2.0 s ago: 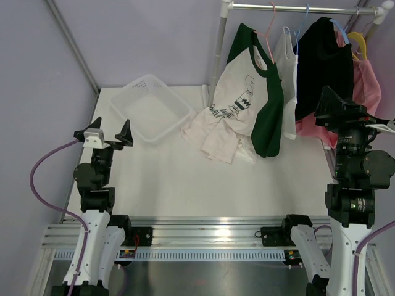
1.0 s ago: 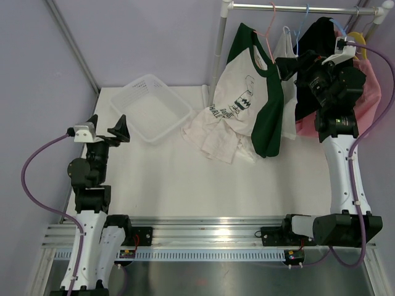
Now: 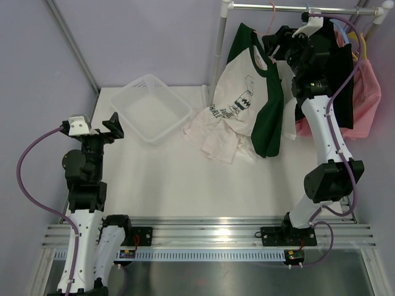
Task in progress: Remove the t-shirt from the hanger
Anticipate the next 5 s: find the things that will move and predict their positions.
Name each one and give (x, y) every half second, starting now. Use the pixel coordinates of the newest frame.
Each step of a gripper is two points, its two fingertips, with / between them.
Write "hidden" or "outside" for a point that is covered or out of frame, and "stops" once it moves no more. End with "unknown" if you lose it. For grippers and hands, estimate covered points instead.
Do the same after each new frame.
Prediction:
green and white t-shirt: (244, 104) (244, 104) (244, 104) (244, 104) (244, 104) (243, 104) (243, 102) (244, 102) (246, 105) (248, 113) (252, 125)
pink wire hanger: (264, 43) (264, 43) (264, 43) (264, 43) (263, 43) (263, 43) (264, 39) (266, 39) (266, 43) (268, 55) (277, 75)
robot's left gripper: (89, 115)/(116, 112) (89, 115)/(117, 112) (93, 114)/(120, 113) (95, 114)/(122, 114) (96, 113)/(123, 114) (97, 113)/(124, 114) (98, 113)/(125, 115) (100, 113)/(126, 114) (100, 112)/(126, 114) (105, 112)/(131, 116) (119, 114)/(143, 123)
robot's right gripper: (263, 38)/(277, 38) (262, 36)/(272, 36) (261, 32)/(269, 32) (256, 32)/(263, 32) (260, 32)/(263, 31) (262, 31)/(264, 31) (263, 29)/(264, 30) (264, 26)/(266, 26) (264, 32)/(266, 31) (266, 44)/(267, 43) (277, 62)/(279, 62)

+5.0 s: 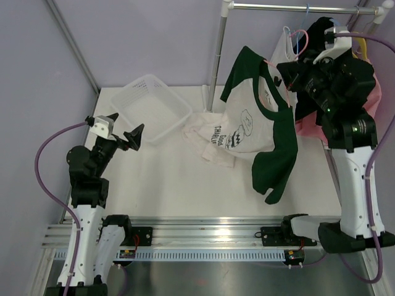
green and white t-shirt: (252, 126) (250, 149) (235, 158) (220, 161) (212, 165) (204, 168) (202, 168) (201, 167) (197, 165) (201, 166) (200, 172)
pink wire hanger: (278, 77) (263, 108) (233, 121) (210, 124) (190, 130) (172, 134) (166, 133) (165, 134) (169, 139) (180, 145) (183, 135)
robot's left gripper: (119, 114)/(143, 123) (135, 116)/(154, 126) (144, 119)/(160, 130) (145, 121)/(162, 135) (143, 120)/(162, 131) (147, 122)/(164, 131) (145, 120)/(159, 127) (150, 121)/(150, 121) (142, 117)/(142, 117) (143, 119)/(143, 119) (151, 121)/(151, 121)
robot's right gripper: (278, 65)/(280, 64) (266, 100)/(267, 100) (219, 114)/(221, 114) (202, 111)/(204, 111) (175, 122)/(176, 121) (164, 121)/(166, 120) (157, 122)/(159, 121) (157, 125)/(159, 124) (165, 137)/(166, 135) (177, 142)/(179, 141) (186, 133)/(187, 131)

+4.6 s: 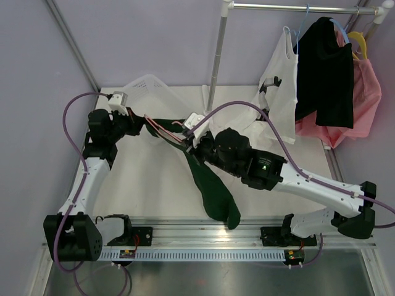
green and white t-shirt: (201, 166) (200, 175) (200, 181) (201, 181) (201, 180) (201, 180) (201, 180) (202, 179) (203, 178) (202, 169) (194, 146)
pink wire hanger: (182, 144) (184, 131) (190, 121) (208, 120) (225, 119) (234, 118) (266, 116) (270, 120) (273, 123) stops
robot's left gripper: (145, 118)/(145, 118) (161, 126)/(161, 126) (182, 143)/(182, 143) (199, 160)/(199, 160) (207, 187)/(207, 187) (206, 180)/(206, 202) (207, 176)/(211, 196) (207, 179)/(212, 198) (214, 185)/(214, 185) (204, 169)/(204, 169) (189, 118)/(190, 118)
robot's right gripper: (181, 143)/(182, 141) (187, 126)/(189, 125) (195, 119)/(197, 117) (234, 111)/(236, 110) (230, 113)/(232, 113) (239, 111)/(241, 111) (272, 112)/(274, 111) (279, 116)/(280, 116) stops

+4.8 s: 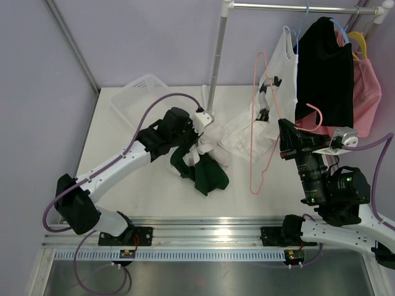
green and white t-shirt: (201, 154) (178, 127) (154, 99) (140, 84) (144, 98) (145, 103) stops
pink wire hanger: (272, 123) (270, 124) (268, 124) (267, 124) (268, 123) (264, 124) (260, 122) (259, 116) (257, 105) (254, 97) (253, 85)
robot's left gripper: (196, 139)/(196, 140) (160, 75)/(161, 76) (130, 43)/(131, 44) (130, 56)/(130, 56) (130, 76)/(130, 77) (124, 84)/(132, 86) (127, 73)/(149, 78) (127, 87)/(148, 91) (125, 85)/(142, 86) (134, 100)/(148, 102) (118, 76)/(140, 79)
robot's right gripper: (279, 119)/(281, 118) (280, 119)/(282, 118) (277, 119)/(279, 118) (274, 119)/(276, 118) (275, 119)/(277, 118) (270, 119)/(272, 118) (263, 115)/(266, 114) (267, 99)/(269, 99) (265, 85)/(267, 85) (258, 76)/(260, 76) (259, 64)/(261, 63)

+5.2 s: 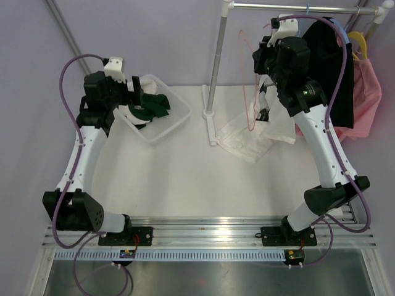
pink wire hanger: (251, 76) (245, 69) (240, 58) (237, 51) (234, 49) (233, 49) (232, 50) (236, 52) (240, 52) stops
robot's left gripper: (120, 87)/(143, 91) (146, 119)/(166, 126) (150, 118)/(170, 125) (151, 118)/(171, 126) stops
robot's right gripper: (254, 54)/(256, 54) (243, 52)/(245, 52) (242, 37)/(244, 36) (238, 29)/(240, 29) (235, 26)/(237, 26) (234, 27)/(236, 27) (234, 28)/(236, 28) (233, 31)/(236, 31) (231, 33)/(238, 32) (229, 38)/(244, 36) (236, 38)/(263, 35)

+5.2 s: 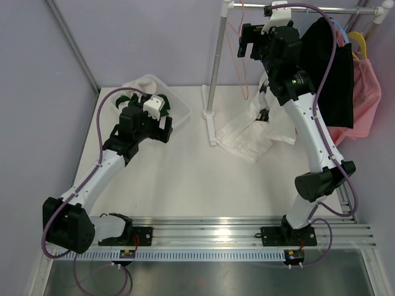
blue wire hanger: (297, 36) (297, 36) (297, 36) (297, 36) hidden hidden hidden hidden (299, 33) (300, 27) (295, 37)
robot's right gripper: (240, 39)/(267, 37) (264, 40)/(294, 42) (275, 38)/(307, 39) (292, 33)/(315, 36) (290, 33)/(306, 35) (290, 34)/(299, 35) (294, 34)/(296, 35) (295, 34)/(296, 34) (294, 33)/(294, 33) (298, 25)/(298, 25) (295, 34)/(296, 34)

